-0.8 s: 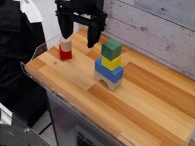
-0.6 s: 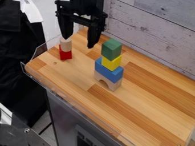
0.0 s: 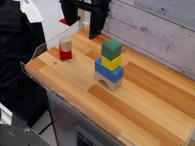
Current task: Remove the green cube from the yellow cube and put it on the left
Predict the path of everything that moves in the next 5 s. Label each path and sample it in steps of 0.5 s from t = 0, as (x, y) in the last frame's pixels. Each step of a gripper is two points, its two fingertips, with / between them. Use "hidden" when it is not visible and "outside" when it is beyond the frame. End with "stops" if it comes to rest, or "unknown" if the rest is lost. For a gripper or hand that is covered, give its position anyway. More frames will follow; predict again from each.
green cube: (112, 49) (112, 49) (112, 49) (112, 49) (109, 48) (91, 37) (81, 36) (81, 49) (81, 62) (82, 64) (83, 66)
black robot gripper: (72, 24)/(95, 34) (87, 30)/(109, 41) (96, 39)/(116, 51) (96, 43)/(115, 54) (99, 46)/(112, 53) (82, 36)/(94, 42) (71, 36)/(84, 41) (72, 49)/(84, 54) (72, 62)/(84, 67) (73, 60)/(87, 66) (74, 58)/(91, 65)

